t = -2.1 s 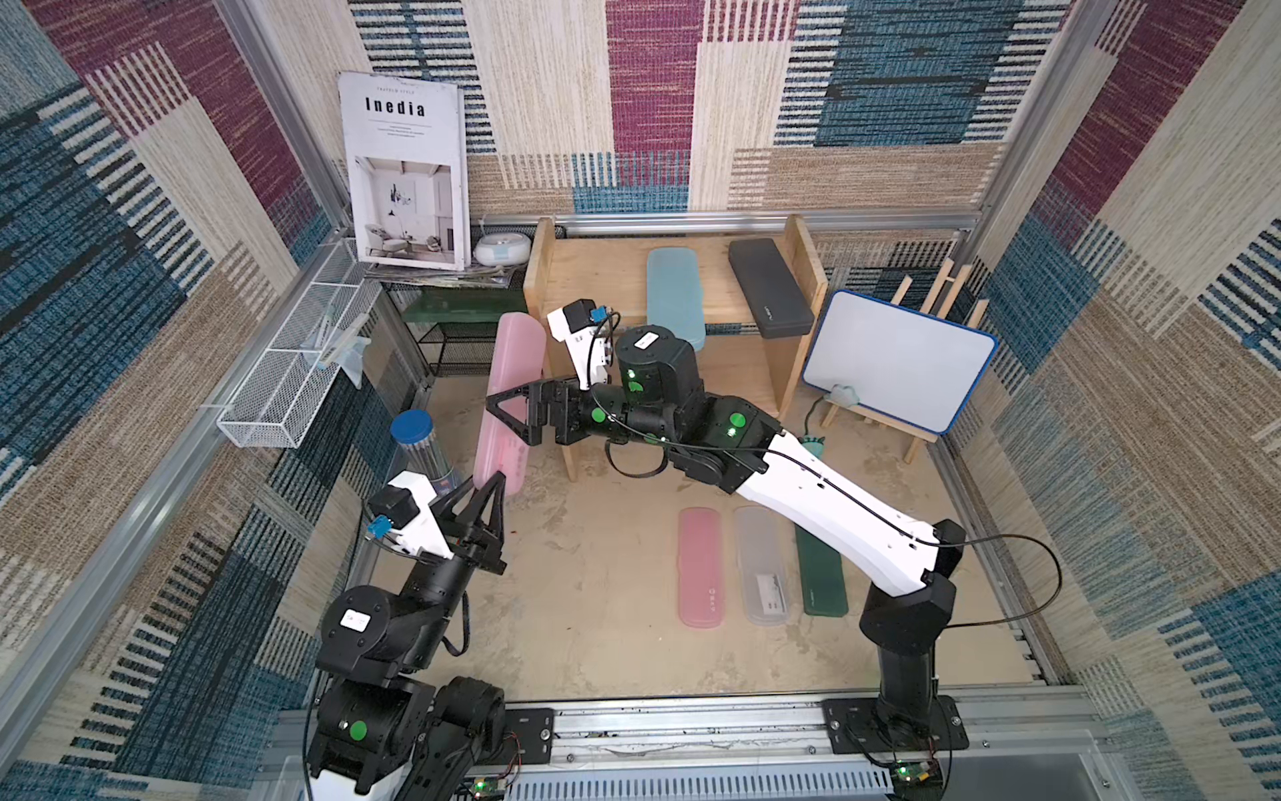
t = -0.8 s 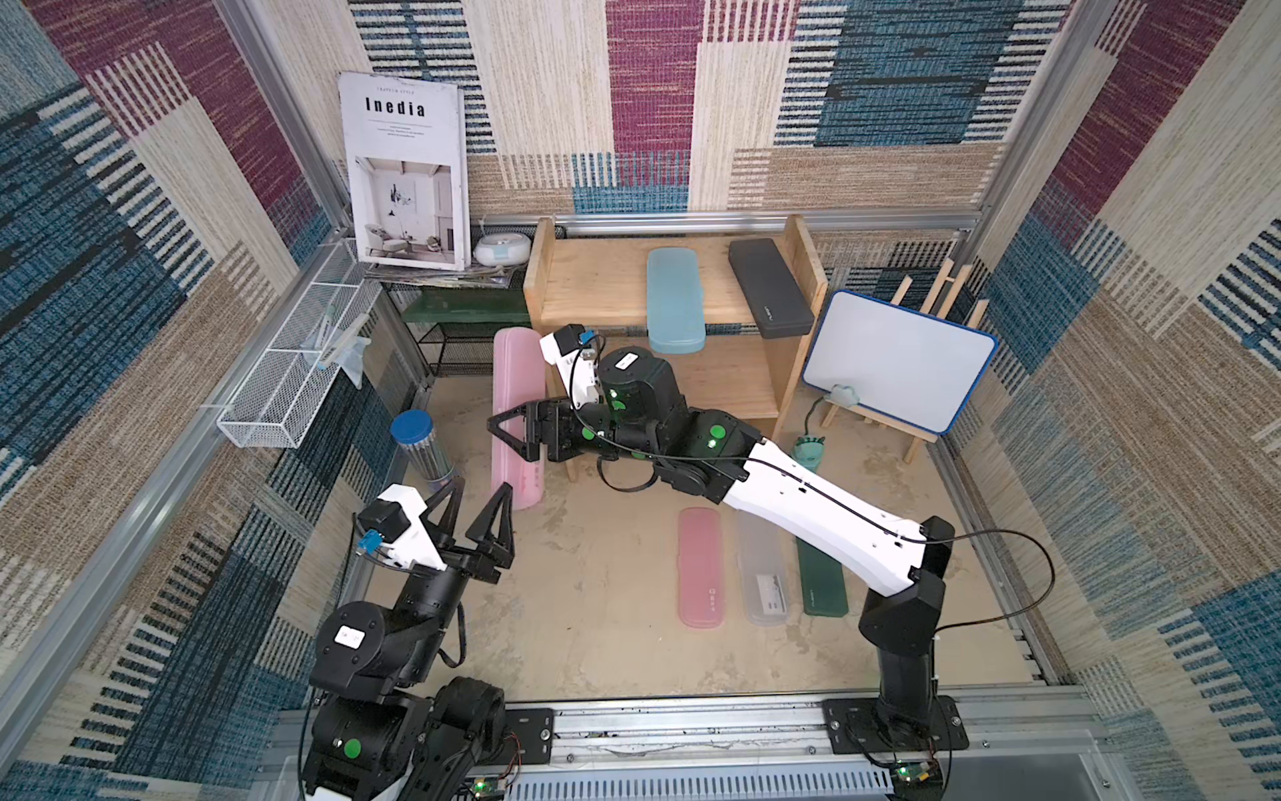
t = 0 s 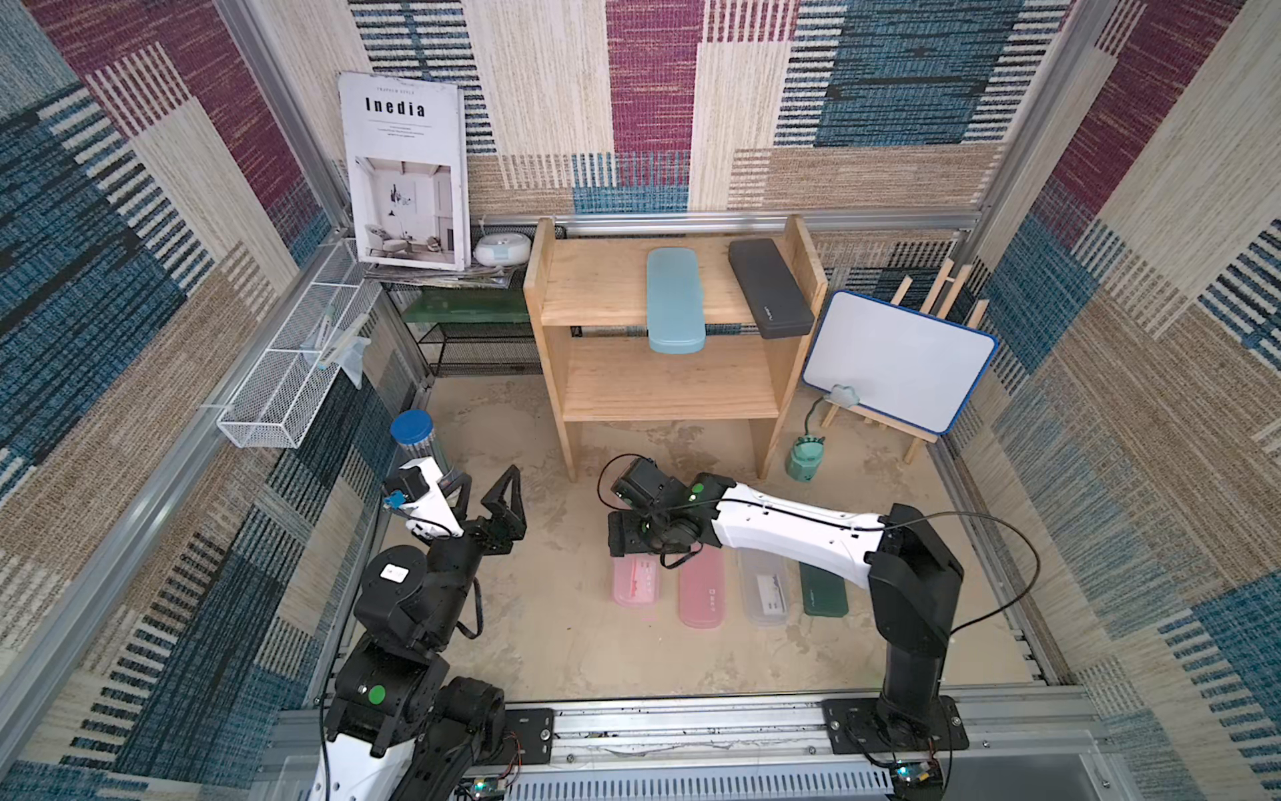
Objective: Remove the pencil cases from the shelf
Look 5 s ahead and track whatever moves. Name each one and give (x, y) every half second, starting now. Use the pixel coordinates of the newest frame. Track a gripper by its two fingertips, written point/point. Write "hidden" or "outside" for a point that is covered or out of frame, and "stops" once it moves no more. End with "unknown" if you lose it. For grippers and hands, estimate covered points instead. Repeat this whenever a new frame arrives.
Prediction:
pink pencil case: (634, 541) (648, 567) stops
light blue pencil case: (675, 300) (675, 300) (675, 300) (675, 300) (675, 300) (672, 298) (652, 301) (607, 359) (584, 404) (583, 409) (591, 445)
robot's left gripper: (470, 475)/(517, 469) (479, 476)/(524, 470) (484, 463)/(533, 453) (566, 399)/(590, 377) (633, 362)/(653, 329) (667, 343)/(679, 324) (661, 348)/(665, 341) (606, 440)/(615, 441) (585, 467)/(595, 469) (583, 471)/(593, 473) (570, 470)/(588, 473)
robot's right gripper: (611, 542)/(656, 540) (626, 570)/(670, 565) (614, 547)/(665, 541) (696, 497)/(754, 492) (737, 475)/(796, 479) (753, 473)/(813, 478) (753, 471)/(813, 475) (688, 423)/(740, 418) (582, 419)/(628, 407) (544, 419)/(593, 405) (555, 425)/(595, 414)

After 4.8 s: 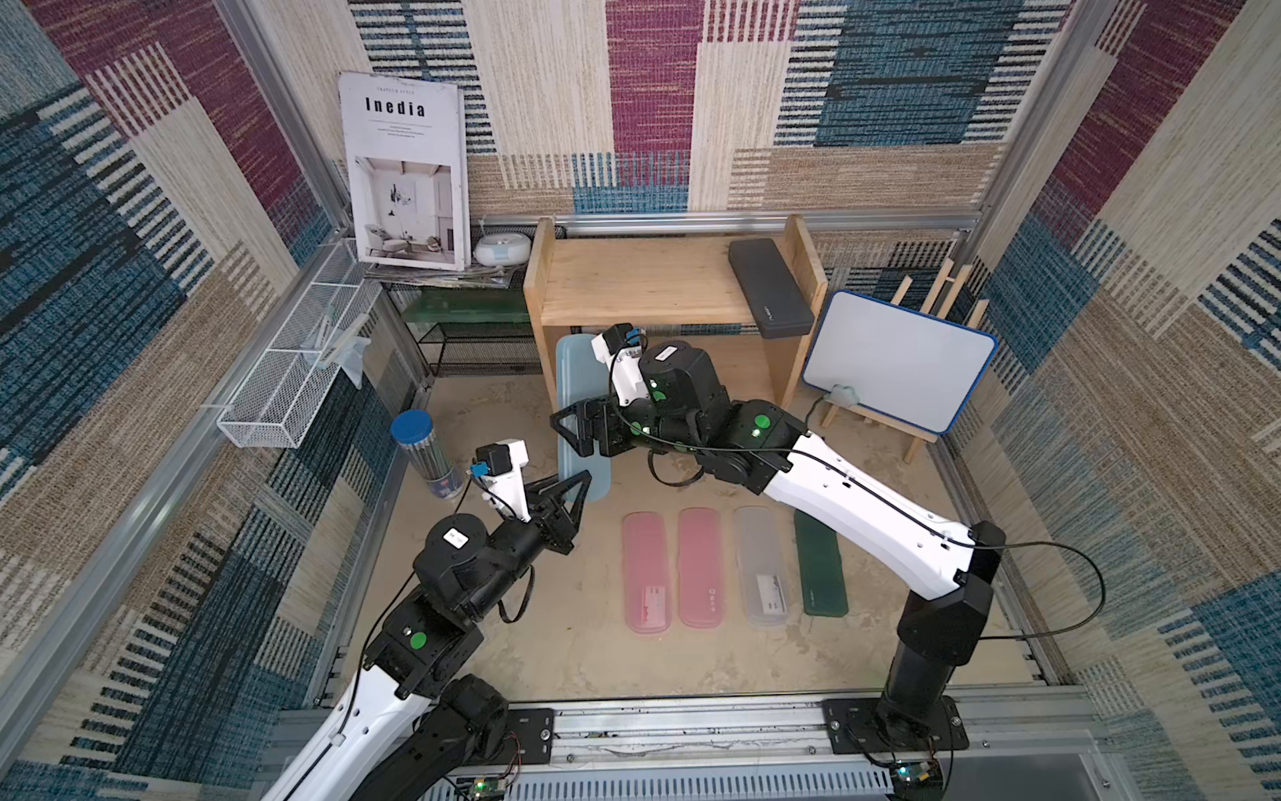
light blue pencil case: (582, 417) (604, 488) (597, 535) (582, 555) (581, 565) stops
black pencil case: (769, 286) (769, 286) (769, 286) (769, 286) (769, 286) (769, 286) (769, 286) (769, 286) (769, 286) (773, 274) (716, 325)
robot's left gripper: (576, 472)/(589, 475) (515, 470)/(546, 467) (470, 503)/(509, 491) (468, 517)/(510, 505) (472, 519)/(515, 507) (494, 468)/(541, 455) (648, 369)/(681, 352) (738, 332)/(766, 308) (766, 331)/(787, 311) (774, 327)/(782, 319) (717, 376)/(727, 372)
robot's right gripper: (552, 421)/(594, 409) (575, 464)/(615, 454) (564, 526)/(602, 525) (555, 551)/(594, 552) (554, 558)/(602, 559) (579, 484)/(633, 478) (764, 450)/(827, 457) (799, 442)/(864, 455) (814, 446)/(879, 460) (811, 452)/(876, 465) (786, 438)/(849, 445)

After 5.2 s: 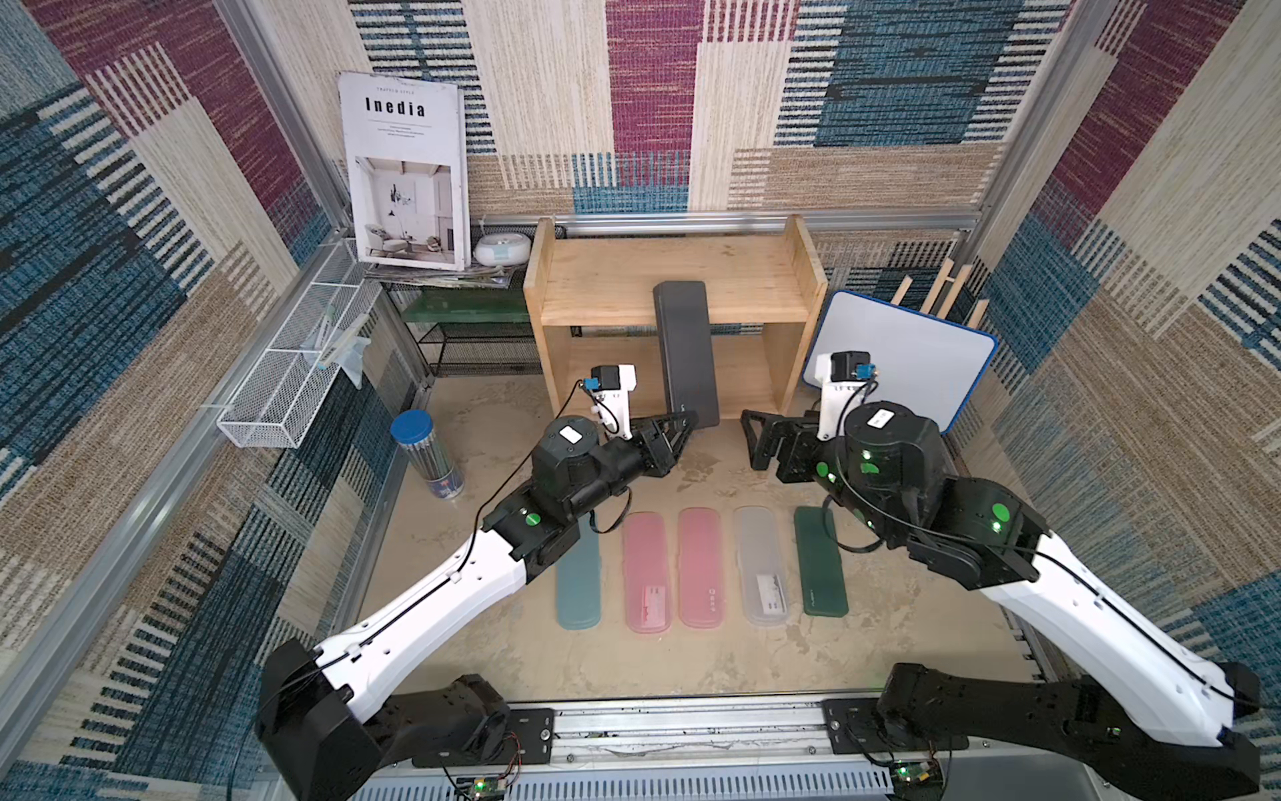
black pencil case: (686, 352) (647, 368) (647, 374) (649, 396) (646, 477) (544, 528) (516, 553) (515, 561) stops
robot's left gripper: (683, 416)/(694, 416) (648, 431)/(660, 432) (648, 436)/(661, 437) (631, 442)/(661, 443) (487, 488)/(543, 470) (418, 498)/(485, 473) (407, 517)/(477, 494) (419, 520)/(488, 498) stops
robot's right gripper: (743, 415)/(804, 415) (638, 384)/(694, 375) (617, 394)/(669, 381) (627, 400)/(666, 390) (639, 505)/(673, 495) (497, 532)/(532, 526) (494, 563)/(530, 559) (488, 567)/(537, 564) (496, 566)/(543, 562) (492, 591)/(540, 585) (482, 579)/(530, 572)

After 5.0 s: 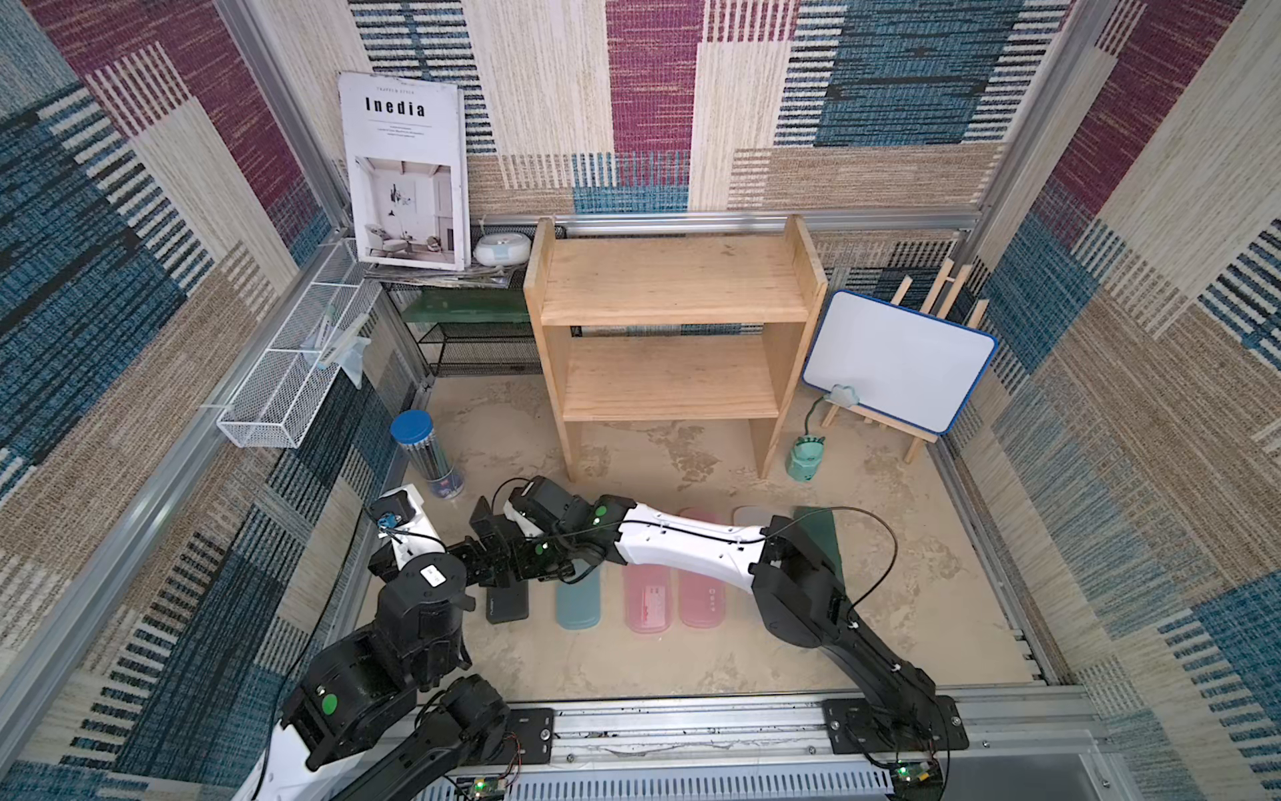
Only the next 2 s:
robot's left gripper: (417, 524)/(486, 500) (465, 484)/(534, 476) (449, 476)/(507, 463) (463, 494)/(515, 485) (476, 493)/(526, 486)
robot's right gripper: (482, 579)/(530, 571) (615, 538)/(664, 513) (815, 434)/(878, 440) (862, 449)/(923, 462) (856, 466)/(911, 477)

